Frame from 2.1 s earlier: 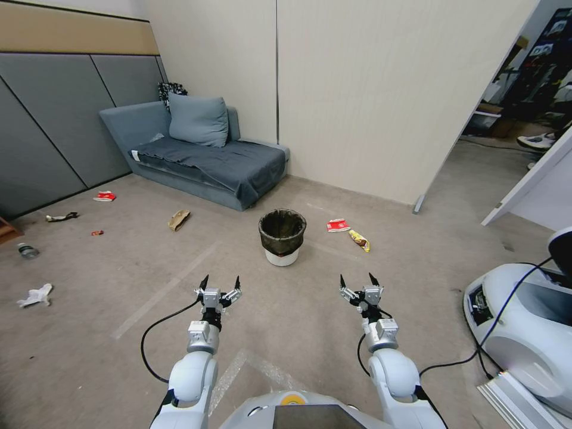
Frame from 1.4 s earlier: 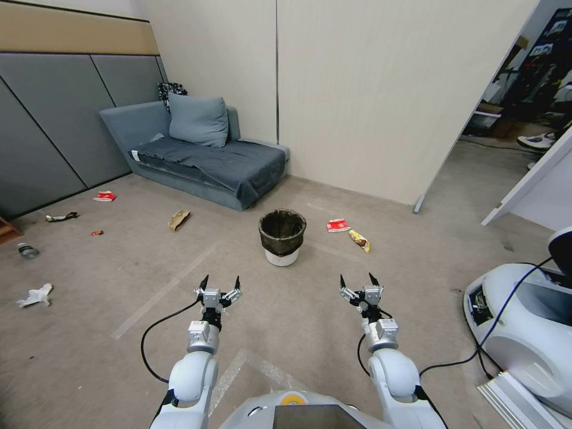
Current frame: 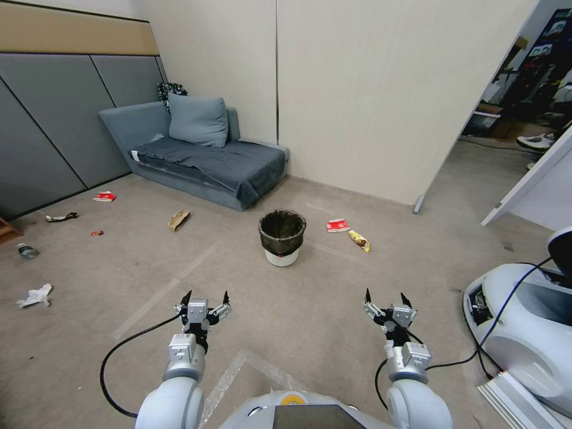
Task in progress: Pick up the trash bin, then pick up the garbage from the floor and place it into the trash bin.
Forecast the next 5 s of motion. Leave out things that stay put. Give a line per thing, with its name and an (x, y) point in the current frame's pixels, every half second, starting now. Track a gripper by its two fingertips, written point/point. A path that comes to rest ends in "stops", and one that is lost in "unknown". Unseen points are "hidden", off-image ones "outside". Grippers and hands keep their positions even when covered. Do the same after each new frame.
trash bin with black liner: (282, 237) (282, 237) (282, 239) (282, 241) (282, 245) (282, 252) (282, 264) (282, 275) (283, 289) (283, 309) (283, 313)
yellow snack wrapper: (359, 240) (359, 241) (360, 242) (361, 245) (362, 249) (366, 255) (370, 264) (374, 274) (380, 286) (386, 301) (387, 304)
flattened red and white paper cup: (338, 225) (338, 226) (338, 227) (339, 229) (340, 232) (342, 238) (345, 246) (348, 254) (351, 263) (356, 276) (357, 279)
robot's left gripper: (193, 293)/(228, 293) (194, 292)/(229, 292) (194, 292)/(228, 292) (193, 292)/(228, 292) (192, 291)/(227, 291) (191, 291)/(226, 291) (191, 292)/(226, 291) (191, 292)/(226, 291) (191, 291)/(226, 291) (190, 291)/(225, 290) (217, 291)/(249, 294)

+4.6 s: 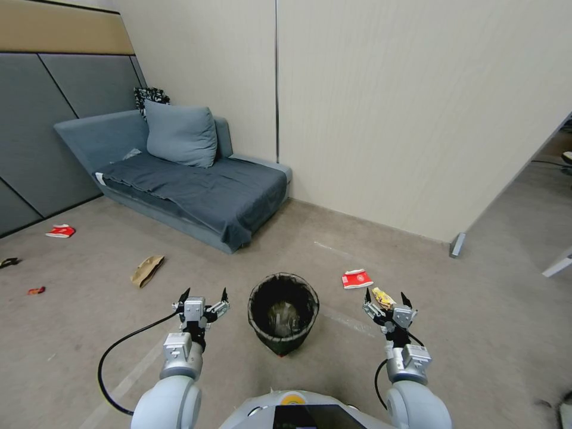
trash bin with black liner: (283, 313) (283, 314) (283, 314) (283, 315) (283, 315) (283, 315) (283, 315) (284, 315) (285, 313) (283, 307) (281, 301)
robot's left gripper: (190, 291)/(225, 290) (229, 288)/(259, 292) (256, 290)/(284, 297) (257, 296)/(284, 301) (250, 290)/(277, 294) (249, 292)/(275, 296) (245, 296)/(271, 299) (251, 299)/(267, 300) (257, 298)/(262, 299) (260, 295)/(263, 295) (257, 285)/(257, 285)

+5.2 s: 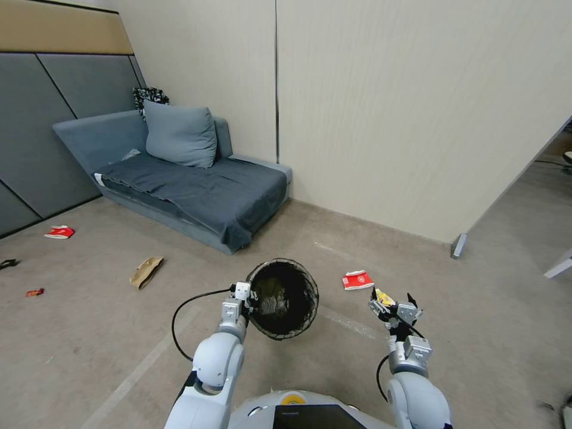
trash bin with black liner: (281, 298) (276, 299) (273, 299) (273, 299) (271, 299) (262, 298) (255, 297) (250, 299) (246, 301) stops
yellow snack wrapper: (388, 305) (388, 305) (383, 303) (361, 294) (342, 286) (337, 284) (335, 284) (335, 287) (336, 289) (337, 296) (340, 306)
flattened red and white paper cup: (357, 281) (357, 281) (353, 279) (330, 274) (311, 269) (307, 268) (304, 269) (304, 271) (304, 273) (304, 280) (306, 288)
robot's left gripper: (253, 284)/(253, 284) (246, 284)/(247, 284) (244, 285)/(244, 285) (244, 285)/(244, 285) (243, 285)/(244, 285) (237, 284)/(237, 284) (217, 285)/(218, 285) (211, 288)/(212, 288) stops
robot's right gripper: (407, 295)/(373, 289) (411, 296)/(376, 289) (413, 296)/(377, 289) (412, 296)/(376, 289) (411, 297)/(376, 290) (414, 299)/(379, 292) stops

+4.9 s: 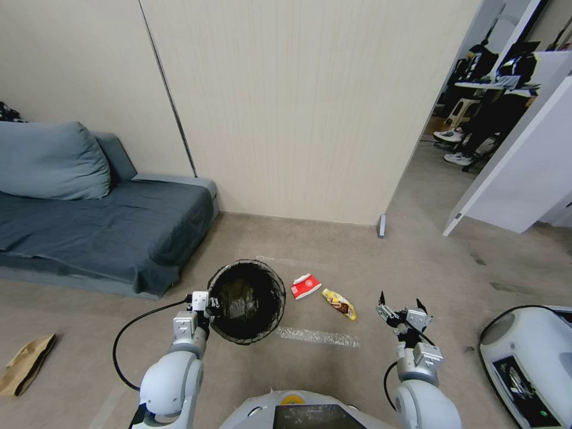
trash bin with black liner: (245, 301) (242, 301) (243, 298) (247, 295) (251, 292) (252, 290) stops
yellow snack wrapper: (340, 304) (342, 315) (343, 319) (343, 319) (343, 319) (343, 319) (343, 319) (343, 319) (343, 320) (349, 313) (361, 284)
flattened red and white paper cup: (306, 286) (307, 296) stops
robot's left gripper: (215, 290)/(215, 290) (212, 289)/(213, 289) (212, 286)/(213, 286) (219, 279)/(220, 279) (222, 278)/(223, 278) stops
robot's right gripper: (416, 301)/(381, 293) (415, 300)/(380, 293) (391, 299)/(361, 296) (369, 296)/(346, 297) (356, 308)/(336, 310) (353, 309)/(333, 312) (350, 310)/(330, 313) (347, 314)/(328, 316) (341, 317)/(333, 318) (338, 316)/(338, 316) (355, 273)/(355, 273)

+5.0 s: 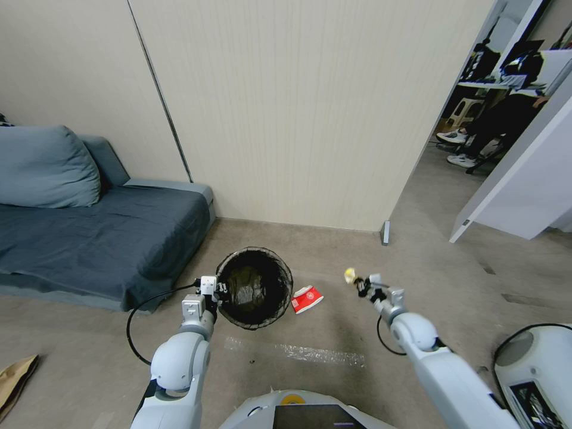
yellow snack wrapper: (361, 284) (344, 253) (301, 260) (270, 273) (263, 286) (262, 288) (258, 291) (258, 291) (256, 290) (253, 290) (251, 289)
robot's right gripper: (355, 273)/(355, 273) (334, 244)/(334, 245) (282, 246)/(282, 246) (259, 270)/(259, 270) (258, 280)/(251, 284) (269, 272)/(248, 285) (287, 247)/(259, 260) (319, 216)/(290, 222) (343, 223)/(317, 225) (351, 246)/(328, 247) (348, 261)/(327, 265)

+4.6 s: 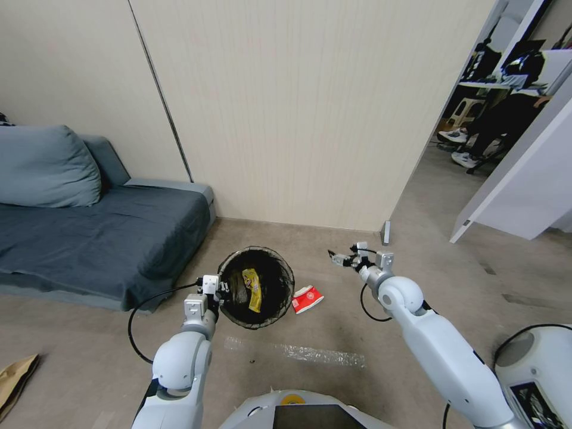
robot's right gripper: (351, 248)/(328, 250) (346, 266)/(326, 269) (330, 283)/(311, 284) (325, 290)/(307, 291) (322, 292)/(303, 293) (318, 291)/(299, 292) (316, 285)/(297, 287) (312, 286)/(294, 290) (308, 288)/(291, 298) (308, 288)/(292, 299) (311, 287)/(296, 296)

